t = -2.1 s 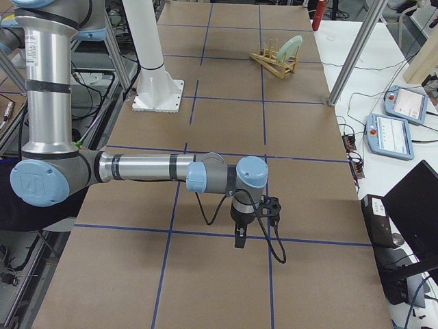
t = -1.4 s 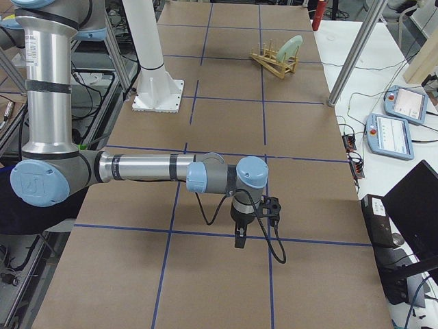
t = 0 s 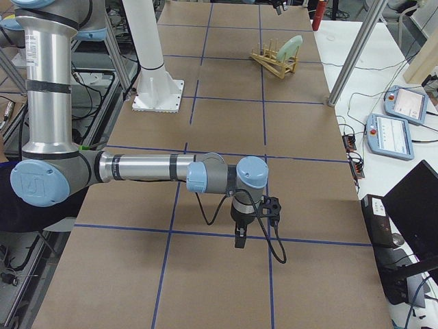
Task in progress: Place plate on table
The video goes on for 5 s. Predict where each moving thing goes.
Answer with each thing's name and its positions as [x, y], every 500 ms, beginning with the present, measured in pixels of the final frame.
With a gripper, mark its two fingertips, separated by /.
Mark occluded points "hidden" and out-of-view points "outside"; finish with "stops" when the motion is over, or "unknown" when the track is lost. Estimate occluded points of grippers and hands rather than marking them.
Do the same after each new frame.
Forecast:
pale green plate: [289, 49] [289, 49] [289, 49] [289, 49] [289, 49] [289, 49] [289, 49] [289, 49] [289, 44] [289, 31] [289, 18]
right gripper: [279, 14]/[286, 10] [285, 29]/[295, 21] [287, 34]/[297, 27] [289, 37]/[297, 33] [290, 39]/[297, 36] [290, 39]/[296, 37] [292, 39]/[296, 37] [293, 39]/[296, 38] [294, 38]/[296, 38] outside outside

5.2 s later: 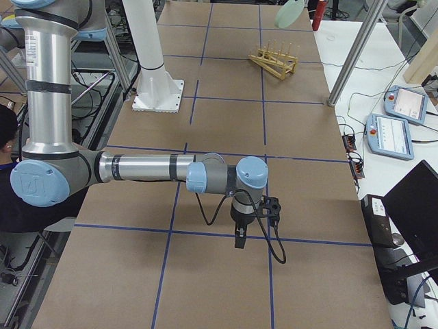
pale green plate: [289, 13] [268, 29] [247, 45] [236, 57] [226, 70] [224, 72] stops
right gripper: outside outside [251, 44]/[253, 43] [237, 61]/[238, 59] [223, 78]/[223, 76] [229, 70]/[229, 67] [237, 58]/[236, 54] [246, 46]/[244, 42] outside outside outside

